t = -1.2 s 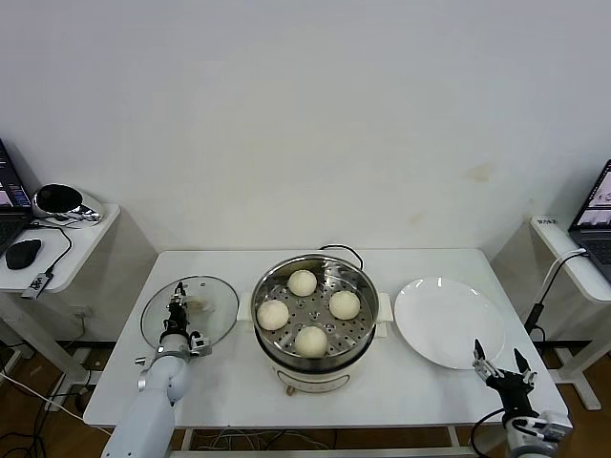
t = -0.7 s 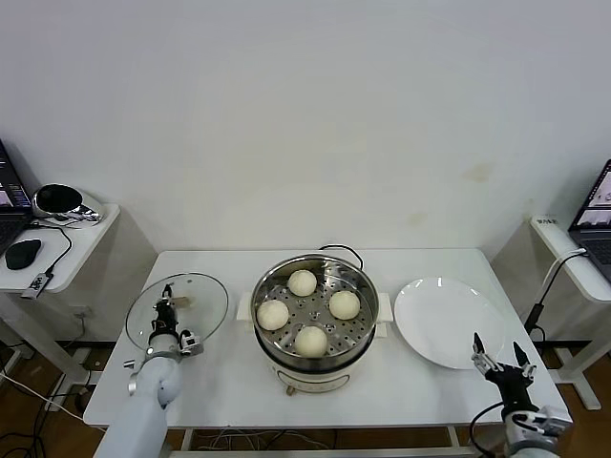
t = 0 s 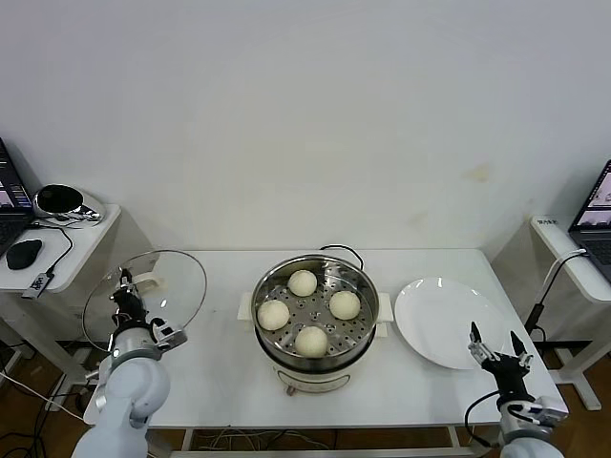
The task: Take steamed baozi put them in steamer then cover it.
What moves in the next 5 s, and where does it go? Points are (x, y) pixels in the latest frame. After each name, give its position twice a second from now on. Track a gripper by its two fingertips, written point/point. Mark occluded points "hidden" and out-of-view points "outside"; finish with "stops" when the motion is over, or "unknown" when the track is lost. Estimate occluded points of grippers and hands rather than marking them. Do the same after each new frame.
glass lid with cream handle: (144, 302) (196, 297) (270, 297) (316, 299) (317, 302) stops
robot's left gripper: (129, 270)/(131, 272) (168, 259)/(170, 261) (249, 259)/(251, 262) (310, 256)/(311, 259) (314, 259)/(314, 262) (312, 266)/(312, 269) (310, 269)/(310, 271) (310, 271)/(310, 275) (316, 267)/(318, 290) (304, 260)/(313, 292) (222, 263)/(259, 288)
robot's right gripper: (515, 335)/(479, 325) (514, 336)/(477, 326) (509, 340)/(472, 330) (508, 344)/(471, 334) (506, 345)/(470, 336) (506, 347)/(469, 337) (505, 348)/(468, 338) (505, 348)/(468, 339) (505, 348)/(468, 339) (497, 350)/(461, 342) (472, 353)/(435, 350)

